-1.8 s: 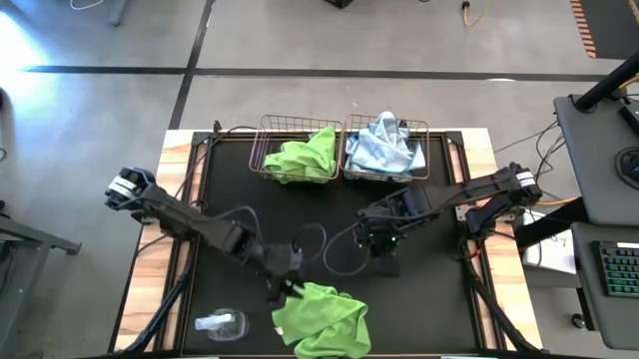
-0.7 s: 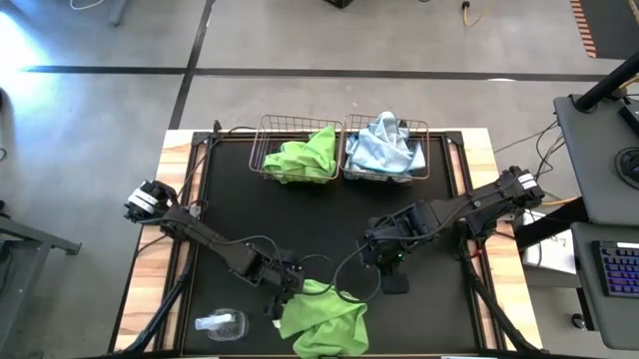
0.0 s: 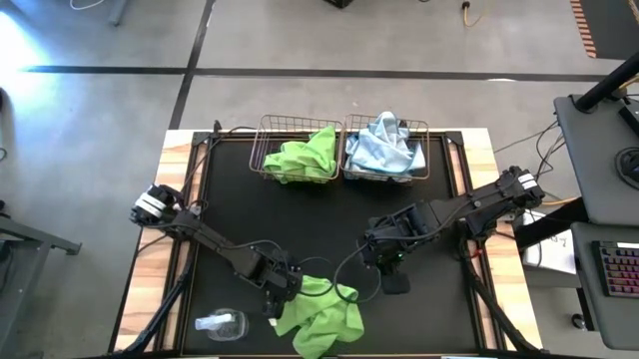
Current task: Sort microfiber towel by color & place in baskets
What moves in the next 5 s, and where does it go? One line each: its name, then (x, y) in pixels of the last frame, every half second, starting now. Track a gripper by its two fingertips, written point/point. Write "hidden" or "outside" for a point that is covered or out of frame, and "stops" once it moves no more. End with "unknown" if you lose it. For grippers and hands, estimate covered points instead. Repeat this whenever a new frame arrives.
green microfiber towel: (321, 319) (322, 319) (322, 319) (323, 318) (323, 312) (314, 254) (309, 202) (300, 154) (294, 134) (291, 122) (277, 161)
green microfiber towel: (313, 303) (313, 303) (313, 304) (313, 304) (313, 302) (304, 290) stops
robot's left gripper: (288, 289)/(286, 297) (288, 293)/(288, 295) (284, 297)/(284, 297) (292, 298)/(292, 298) (299, 273)/(299, 273) (305, 232)/(305, 232) (298, 180)/(298, 180) (288, 127)/(288, 127) (273, 88)/(273, 88) (270, 82)/(270, 82) (269, 81)/(277, 87)

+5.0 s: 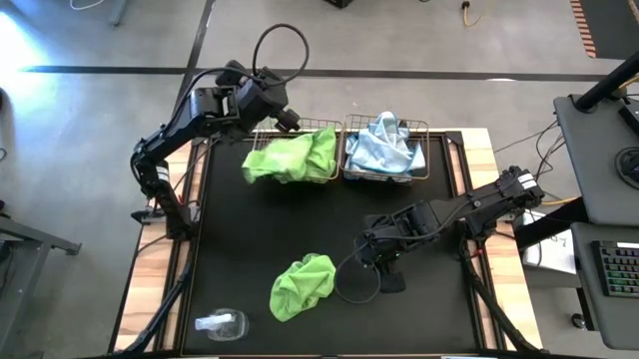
robot's left gripper: (269, 81)/(277, 87) (294, 139)/(299, 148) (299, 203)/(300, 215) (290, 245)/(288, 257) (300, 261)/(297, 274) (301, 272)/(299, 283) (300, 271)/(297, 282) (299, 272)/(297, 283) (299, 272)/(297, 283) (294, 265)/(291, 276) (293, 269)/(291, 278)
robot's right gripper: (369, 267)/(367, 261) (369, 267)/(367, 261) (369, 267)/(367, 261) (369, 267)/(367, 261) (369, 267)/(367, 261) (369, 267)/(367, 261) (377, 254)/(375, 248) (381, 232)/(380, 225) (379, 223)/(378, 216) stops

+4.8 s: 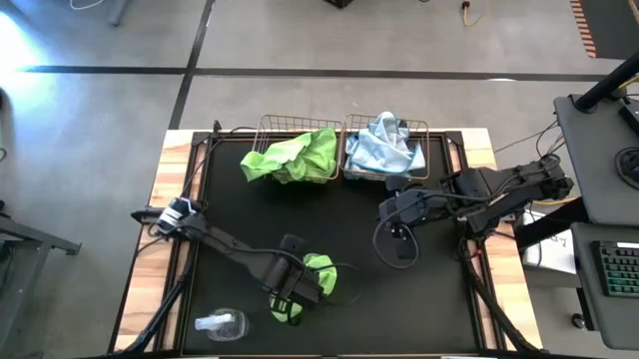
green microfiber towel: (305, 287) (305, 287) (305, 287) (305, 288) (305, 289) (304, 289) (303, 288) (294, 244) (285, 200) (276, 157) (287, 116)
robot's left gripper: (293, 267)/(290, 277) (299, 272)/(296, 282) (297, 273)/(296, 282) (296, 277)/(295, 286) (298, 279)/(297, 287) (296, 284)/(296, 285) (299, 281)/(299, 281) (291, 221)/(291, 222) (275, 164)/(275, 164) (257, 107)/(257, 107) (264, 70)/(264, 70)

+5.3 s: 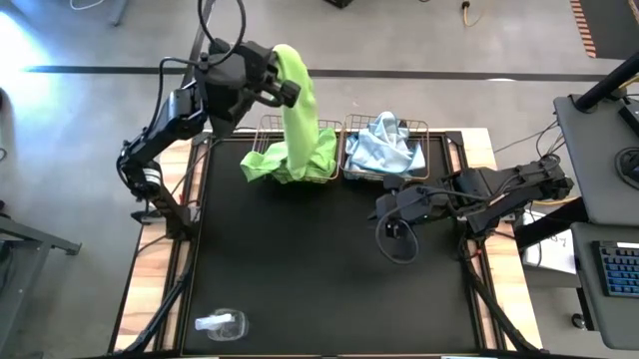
green microfiber towel: (299, 110) (296, 111) (297, 116) (293, 133) (291, 146) (292, 151) stops
robot's left gripper: (275, 50)/(275, 50) (286, 52)/(286, 52) (275, 51)/(286, 59) (262, 78)/(275, 90) (266, 98)/(277, 110) (283, 109)/(290, 121) (279, 102)/(288, 114) (268, 107)/(277, 121) (263, 135)/(272, 149) (250, 163)/(257, 175) (256, 187)/(261, 200)

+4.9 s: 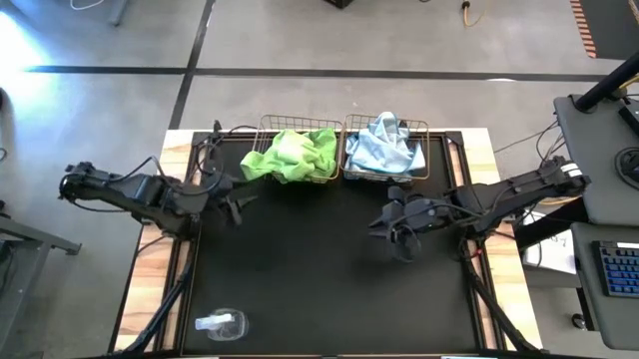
robot's left gripper: (253, 182)/(258, 195) (265, 207)/(267, 221) (263, 217)/(265, 231) (263, 223)/(264, 237) (263, 223)/(264, 237) (263, 223)/(264, 237) (263, 223)/(264, 236) (263, 222)/(264, 236) (263, 222)/(264, 236) (263, 220)/(264, 234) (261, 214)/(264, 227)
robot's right gripper: (370, 232)/(370, 226) (377, 240)/(376, 235) (382, 240)/(381, 234) (384, 241)/(383, 236) (392, 238)/(391, 233) (405, 232)/(403, 227) (411, 230)/(409, 225) (407, 218)/(406, 213) (405, 201)/(406, 196) (411, 174)/(414, 170) (426, 155)/(430, 152)

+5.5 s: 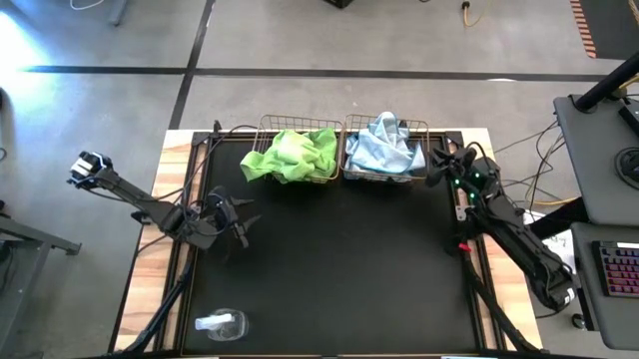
robot's left gripper: (257, 202)/(262, 215) (255, 206)/(260, 218) (252, 199)/(258, 210) (256, 188)/(262, 198) (259, 175)/(264, 185) (258, 173)/(263, 184) (257, 171)/(262, 181) (255, 167)/(261, 177) (245, 157)/(251, 168) (232, 152)/(239, 164) (226, 151)/(233, 163)
robot's right gripper: (428, 153)/(432, 151) (427, 154)/(431, 151) (426, 154)/(430, 151) (427, 152)/(431, 150) (427, 152)/(431, 149) (427, 152)/(431, 149) (427, 152)/(431, 149) (428, 151)/(432, 148) (434, 145)/(438, 142) (438, 142)/(443, 139) (438, 142)/(443, 139)

